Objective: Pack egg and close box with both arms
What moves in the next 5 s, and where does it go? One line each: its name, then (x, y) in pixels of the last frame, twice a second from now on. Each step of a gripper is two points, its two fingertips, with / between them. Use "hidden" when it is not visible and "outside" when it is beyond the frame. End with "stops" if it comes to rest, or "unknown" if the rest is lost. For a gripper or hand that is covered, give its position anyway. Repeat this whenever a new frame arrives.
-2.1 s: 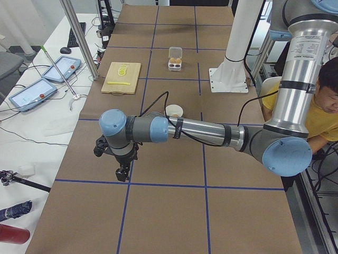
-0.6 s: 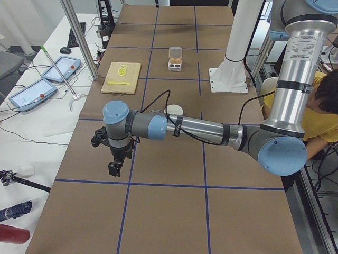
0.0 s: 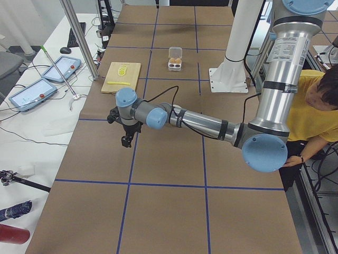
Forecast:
brown egg: hidden hidden (174, 116) (174, 116) (174, 116) (174, 116) (175, 116) (175, 116) (176, 116) (176, 115) (174, 98)
robot's left gripper: (129, 147)/(139, 134) (150, 120)/(155, 108) (168, 114)/(169, 104) (172, 112)/(172, 104) (172, 115)/(172, 108) (172, 117)/(172, 111) (173, 118)/(173, 112) (173, 119)/(173, 113) (174, 119)/(174, 115) (175, 118)/(175, 114) (171, 105)/(171, 101)
robot's right gripper: (159, 9)/(158, 6) (159, 10)/(159, 6) (160, 13)/(159, 9) (161, 15)/(160, 11) stops

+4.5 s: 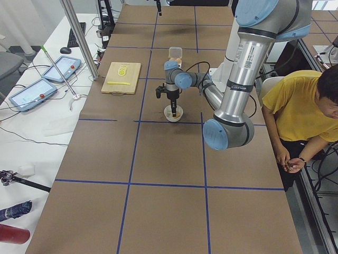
brown egg: (176, 115) (173, 97) (171, 79) (172, 68) (174, 63) (176, 61) (177, 61) (177, 62) (177, 63) (177, 65) hidden
robot's left gripper: (174, 117)/(174, 114) (170, 104)/(171, 100) (167, 83)/(168, 79) (169, 68)/(171, 64) (174, 62)/(176, 58) (175, 62)/(177, 57) (176, 62)/(178, 58) (175, 63)/(179, 56) (173, 63)/(177, 55) (160, 74)/(165, 66) (143, 86)/(150, 78)
robot's right gripper: (161, 17)/(161, 13) (161, 17)/(160, 13) (161, 17)/(160, 13) (161, 17)/(160, 13) (161, 17)/(160, 14) (161, 17)/(160, 14) (161, 17)/(160, 14) (161, 17)/(160, 14) (161, 18)/(160, 15) (162, 26)/(162, 22) (165, 43)/(165, 41)

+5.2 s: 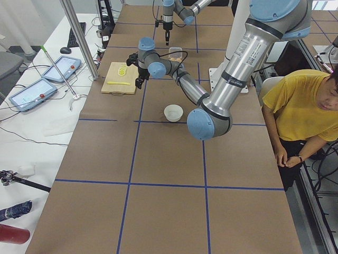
robot's left gripper: (140, 89)/(147, 81) (139, 90)/(146, 82) (132, 94)/(140, 87) (119, 107)/(129, 99) (106, 130)/(119, 120) (117, 160)/(130, 147) (128, 177)/(137, 160) (131, 179)/(139, 162) (133, 182)/(140, 164) (134, 182)/(141, 164) (130, 179)/(138, 162)
robot's right gripper: (167, 46)/(168, 46) (170, 52)/(170, 52) (169, 51)/(169, 51) (158, 31)/(158, 31) (152, 19)/(153, 17) (151, 8)/(152, 4) (153, 6)/(153, 2) (157, 8)/(157, 4) (157, 11)/(157, 7) stops

